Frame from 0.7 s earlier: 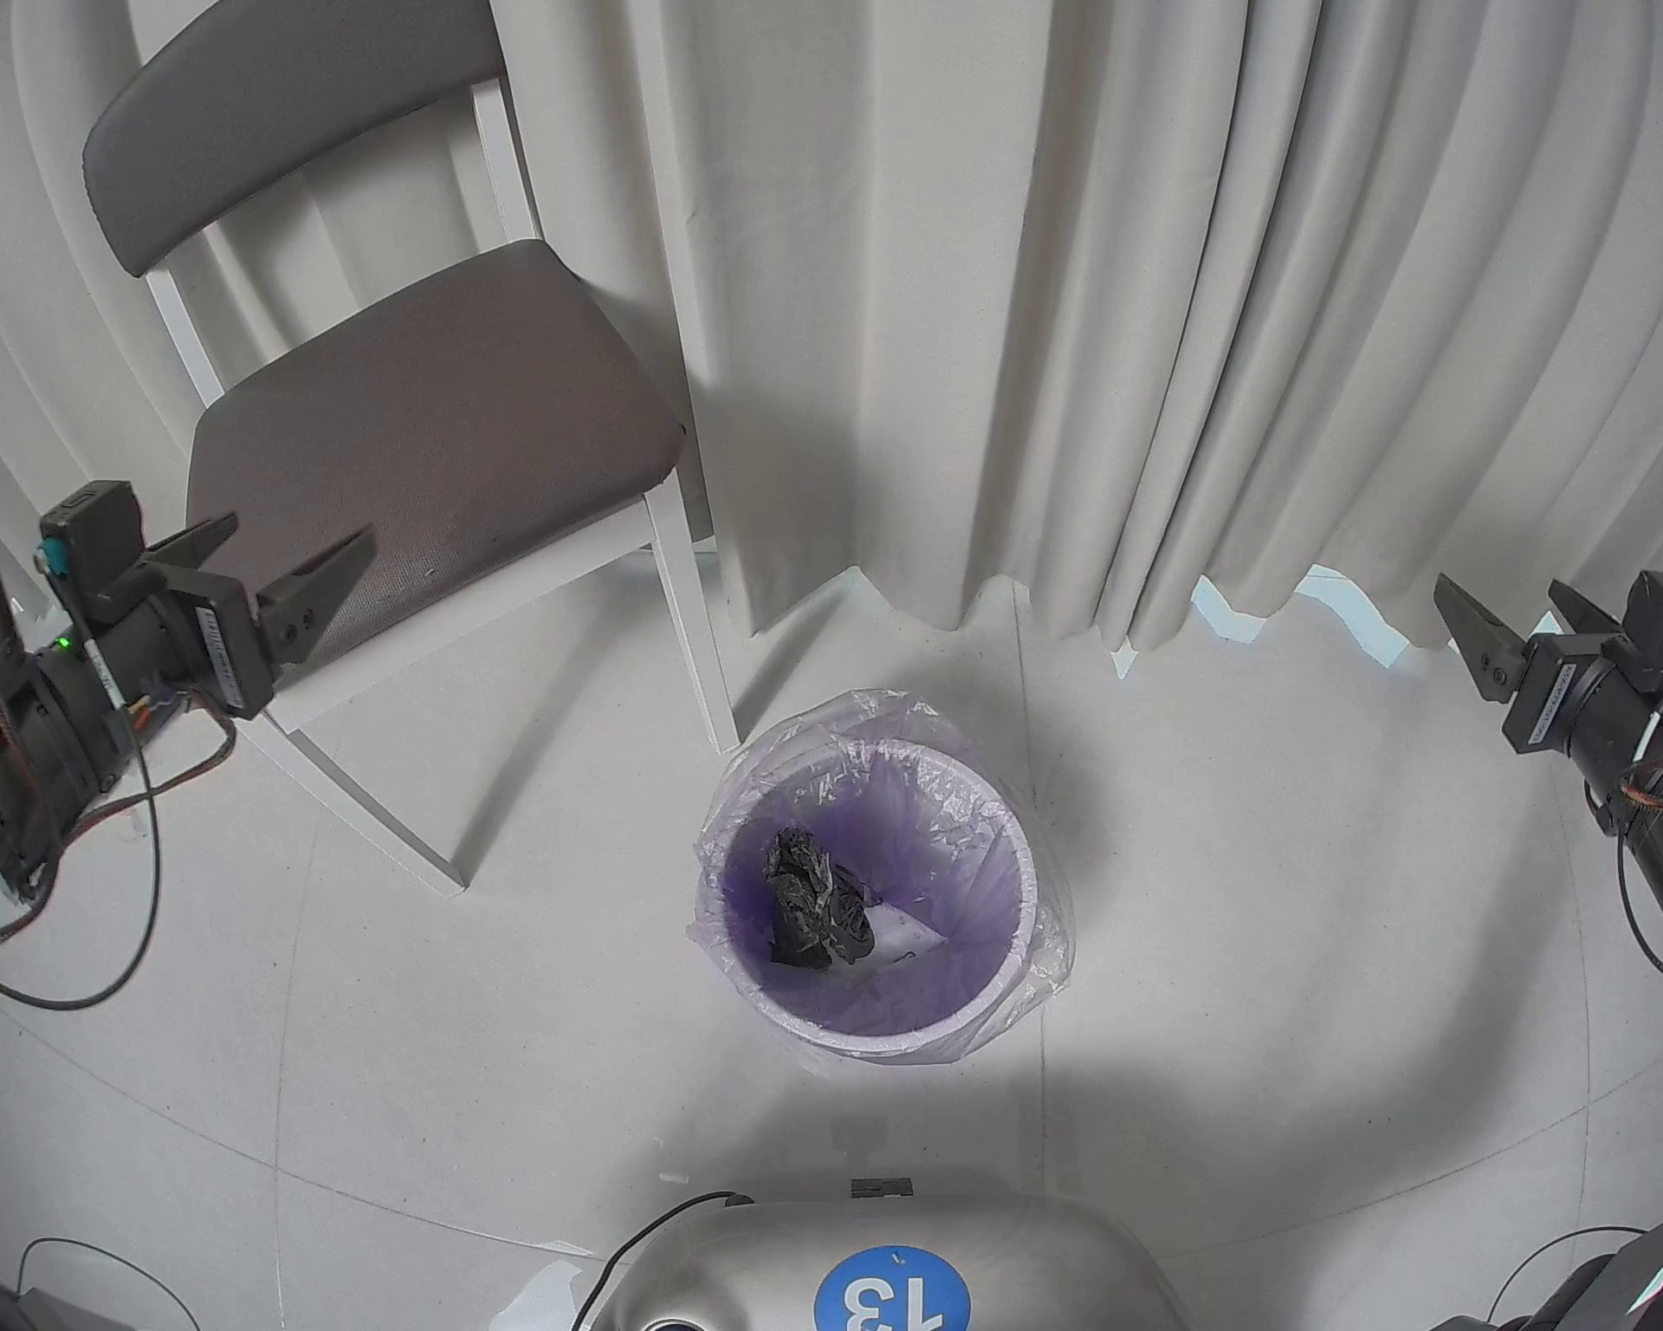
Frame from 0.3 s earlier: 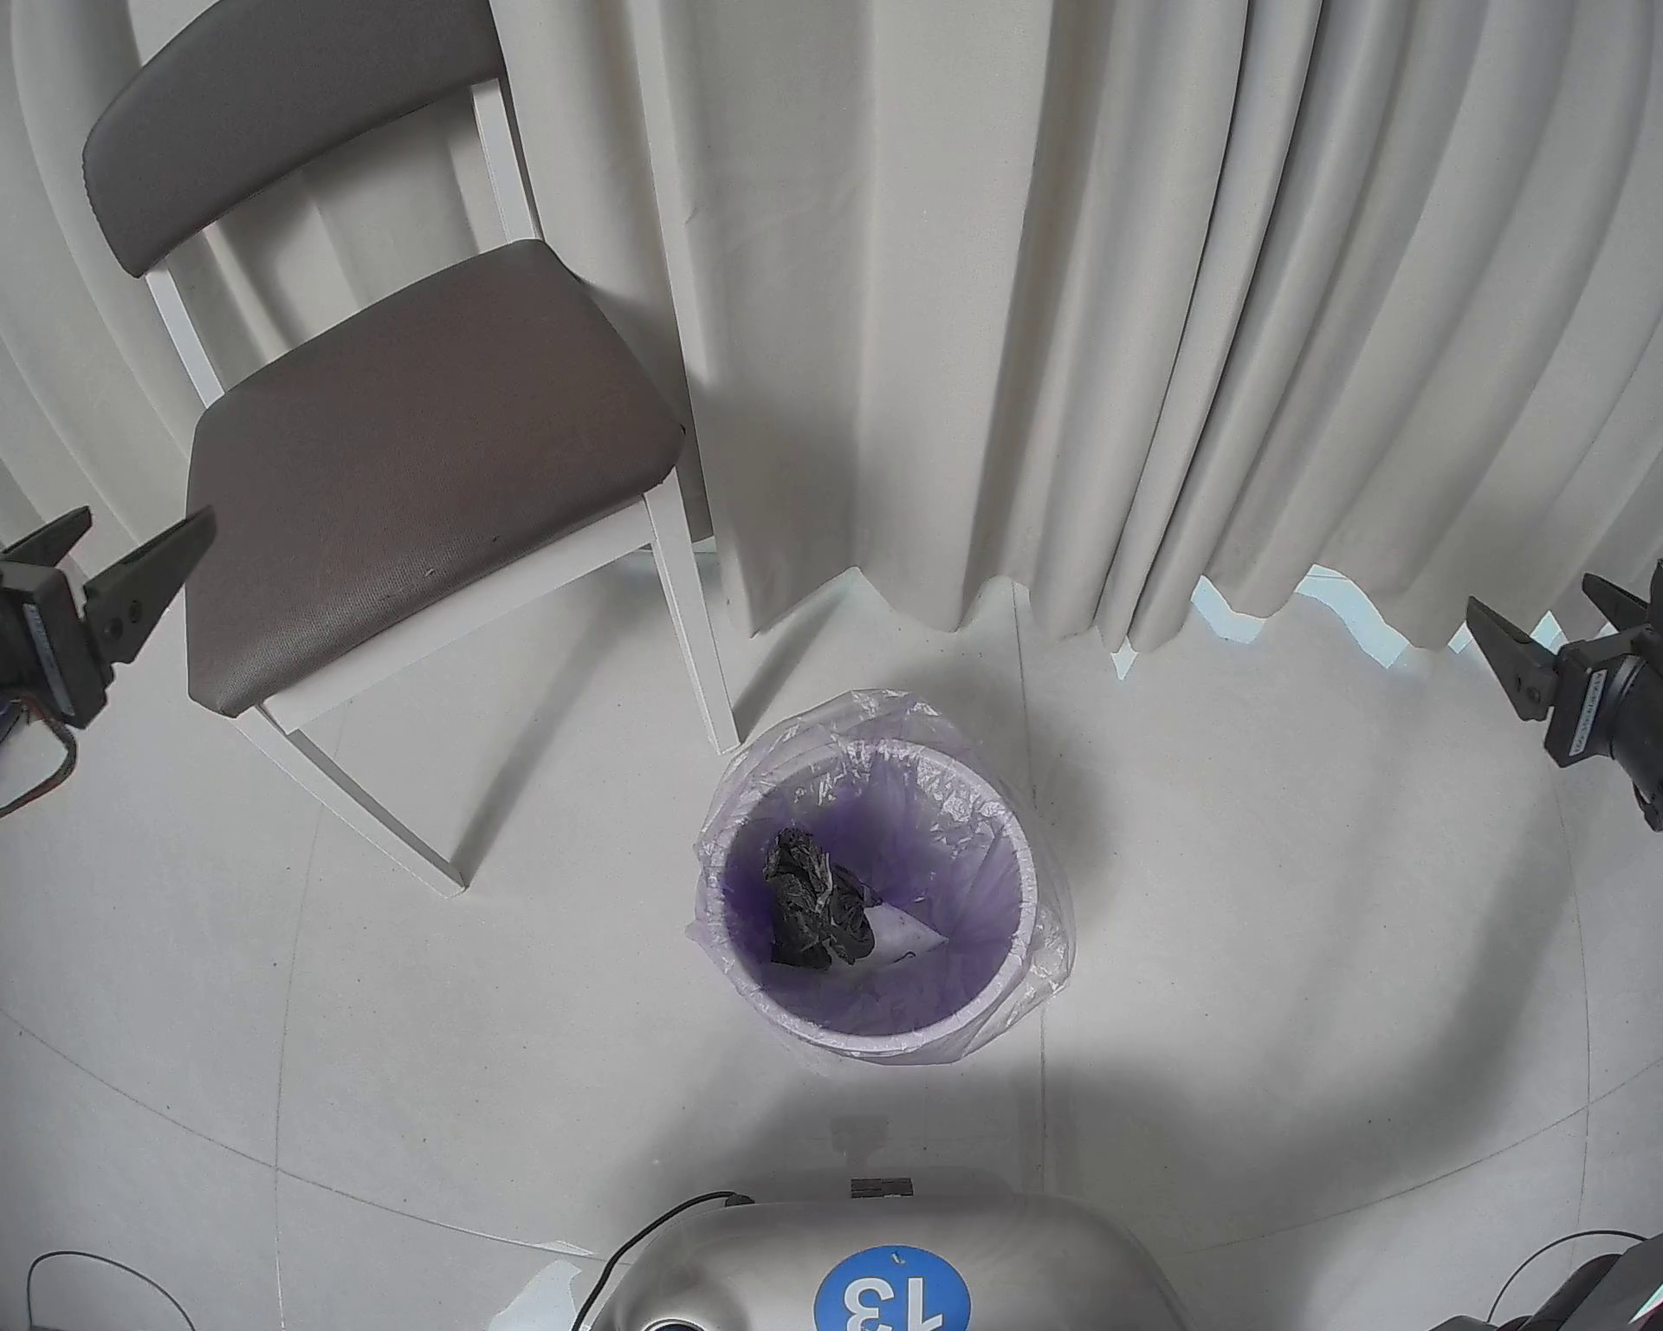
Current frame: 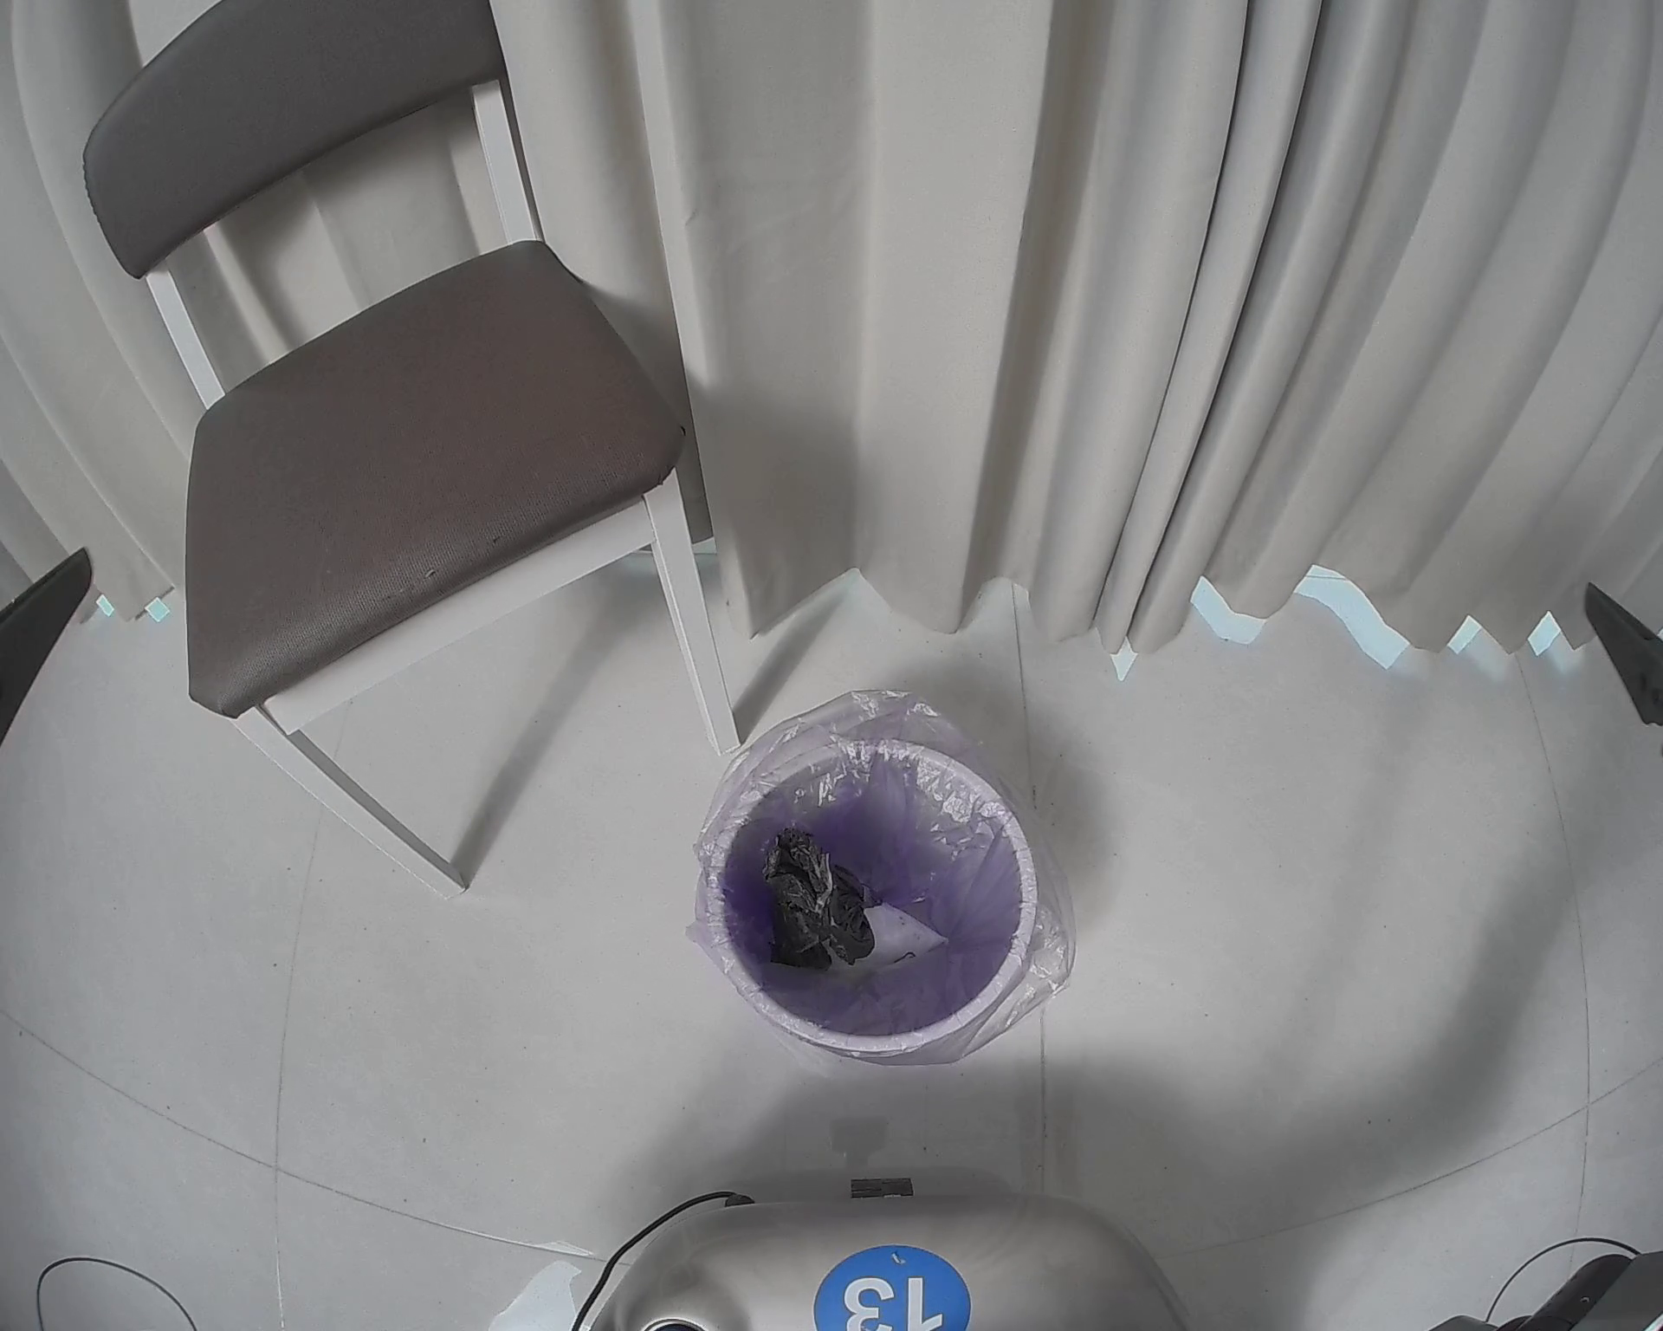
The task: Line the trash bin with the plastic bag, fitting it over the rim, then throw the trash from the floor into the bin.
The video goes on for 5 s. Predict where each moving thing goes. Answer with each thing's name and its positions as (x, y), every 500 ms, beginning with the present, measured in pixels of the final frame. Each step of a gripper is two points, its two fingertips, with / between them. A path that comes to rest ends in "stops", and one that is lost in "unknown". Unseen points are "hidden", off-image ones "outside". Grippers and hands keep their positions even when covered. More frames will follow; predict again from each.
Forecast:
robot's left gripper: outside/(68, 593) outside outside outside outside outside outside outside outside/(30, 1119) (39, 1063)/(158, 1159) (97, 1106)/(223, 1194)
robot's right gripper: (1621, 599)/outside outside outside outside outside outside outside outside outside (1661, 1088)/outside (1619, 1110)/outside

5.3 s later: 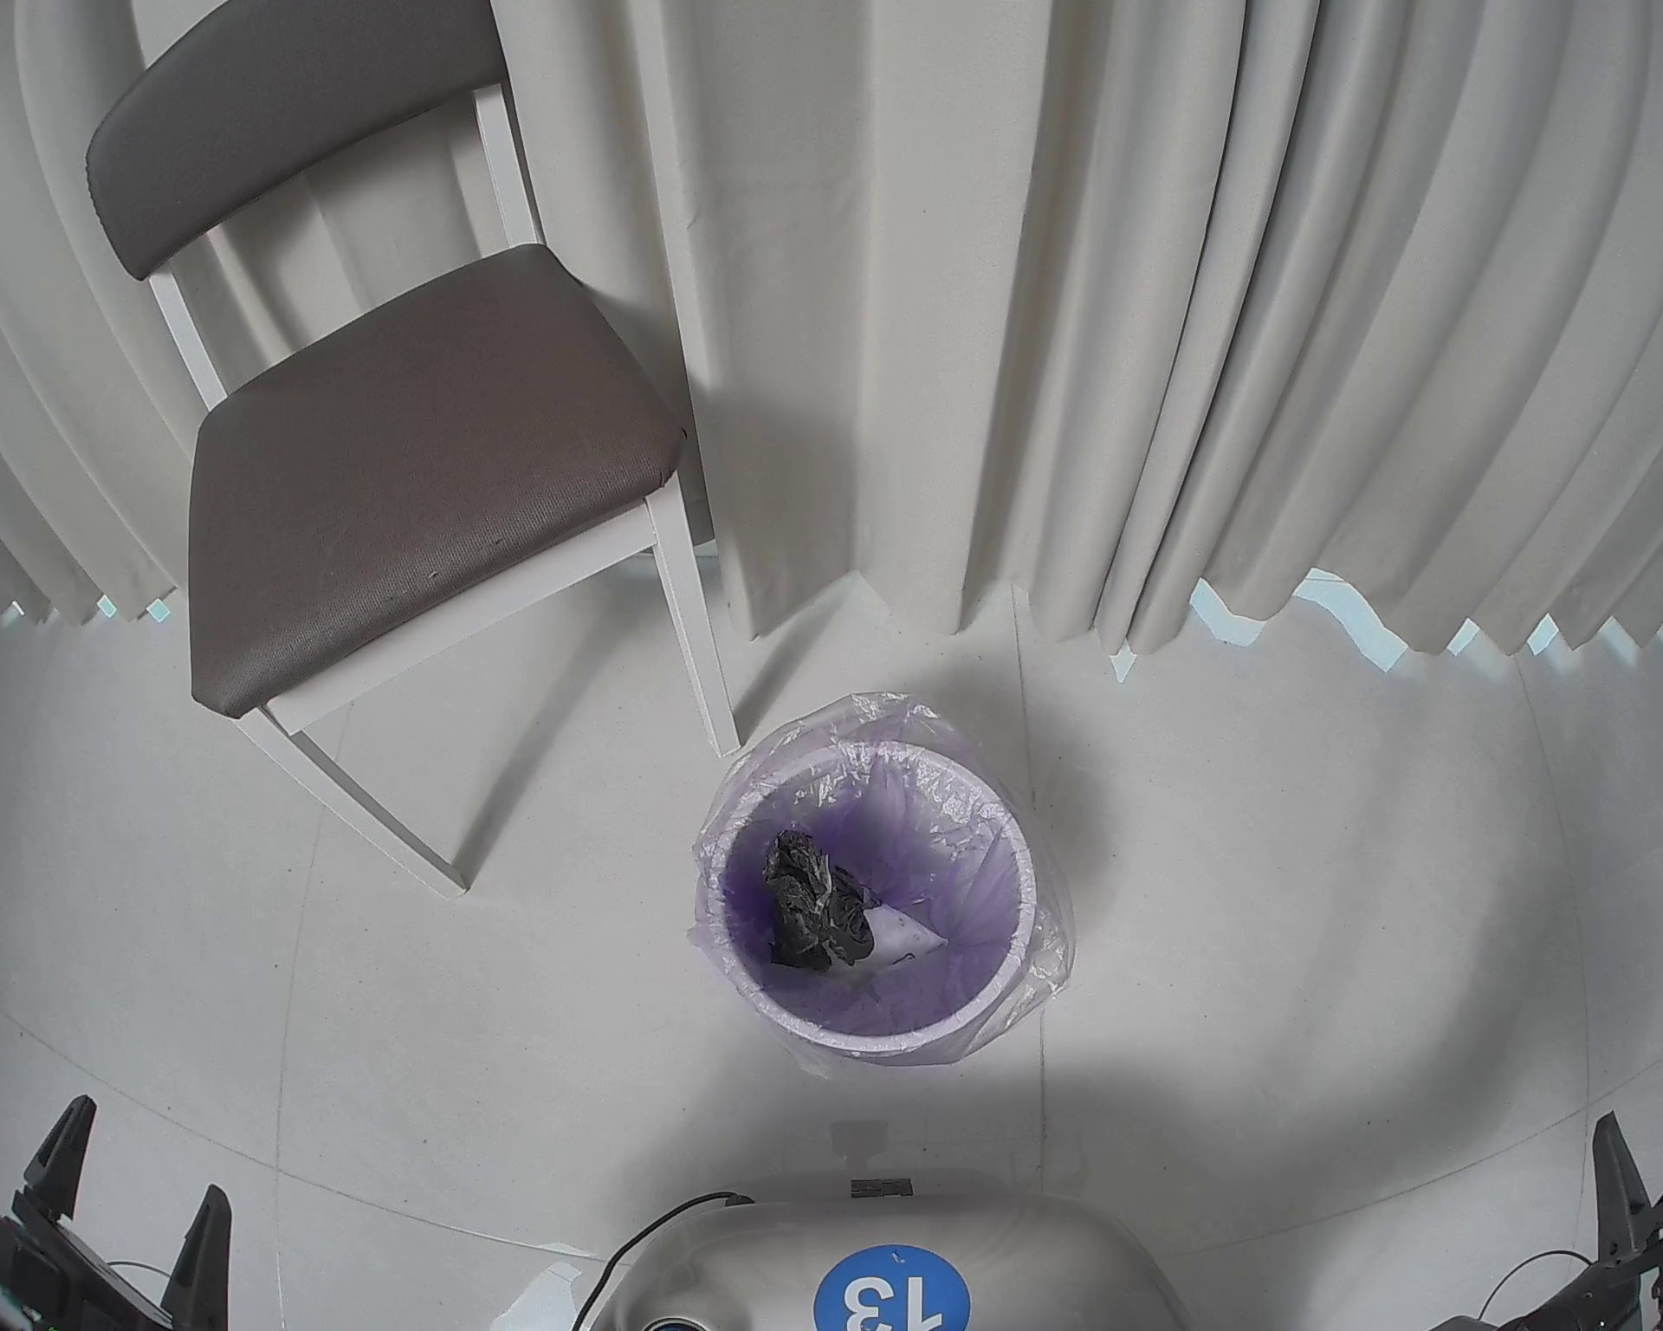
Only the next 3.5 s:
robot's right gripper: (1612, 1114)/outside (1610, 1116)/outside (1614, 1116)/outside (1585, 1132)/outside (1533, 1172)/(1632, 1052) (1545, 1154)/(1638, 1050) (1548, 1139)/(1644, 1055) (1562, 1122)/(1649, 1057)

